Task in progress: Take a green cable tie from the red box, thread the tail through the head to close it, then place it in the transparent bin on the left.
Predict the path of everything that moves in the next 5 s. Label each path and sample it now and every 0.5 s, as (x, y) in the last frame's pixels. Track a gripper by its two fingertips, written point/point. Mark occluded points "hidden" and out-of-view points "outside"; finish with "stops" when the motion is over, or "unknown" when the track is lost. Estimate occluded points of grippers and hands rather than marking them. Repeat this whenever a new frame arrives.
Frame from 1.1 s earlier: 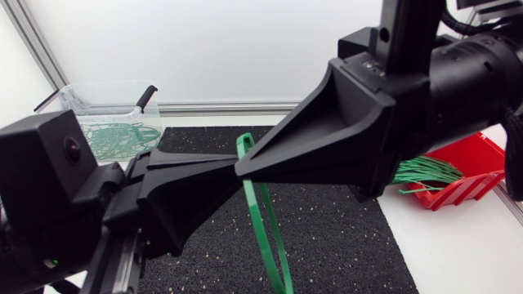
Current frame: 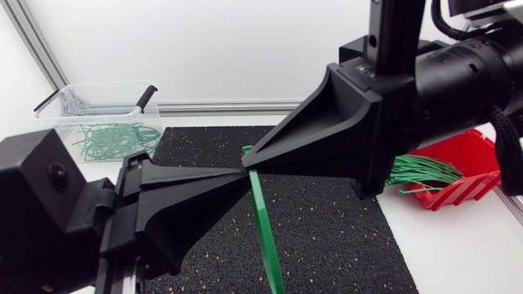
green cable tie: (264, 225) (258, 208) (259, 203) (266, 213) (264, 212) (264, 210) (262, 211) (263, 209) (249, 197) (169, 137) (93, 73)
robot's left gripper: (264, 178)/(264, 178) (248, 153)/(248, 153) (253, 163)/(253, 163) (267, 182)/(267, 182) (265, 181)/(265, 181) (265, 181)/(265, 181) (264, 184)/(264, 184) (274, 192)/(274, 192) (251, 178)/(251, 178) (166, 128)/(166, 128) (78, 44)/(78, 44)
robot's right gripper: (239, 162)/(239, 162) (243, 137)/(256, 169) (264, 96)/(274, 134) (253, 120)/(259, 141) (240, 161)/(250, 178) (244, 164)/(248, 171) (249, 165)/(249, 165) (245, 152)/(245, 152) (251, 142)/(258, 151) (280, 164)/(311, 159) (300, 169)/(334, 158)

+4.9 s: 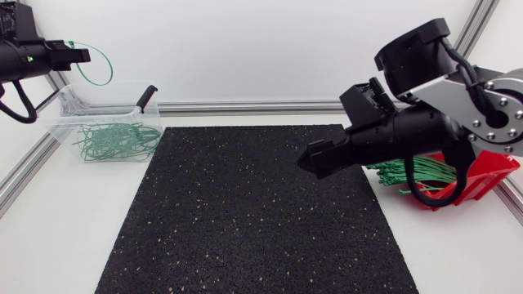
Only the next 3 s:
green cable tie: (91, 63) (104, 112) (112, 141) stops
robot's left gripper: (83, 49)/(83, 49) (94, 72)/(99, 72) (89, 93)/(123, 92) (82, 119)/(124, 119) (77, 153)/(122, 154) (69, 169)/(115, 171) (68, 179)/(113, 181)
robot's right gripper: (298, 167)/(332, 156) (309, 179)/(343, 165) (346, 169)/(382, 156) (395, 164)/(439, 155) (407, 174)/(455, 166) (410, 180)/(457, 178) (411, 182)/(458, 181)

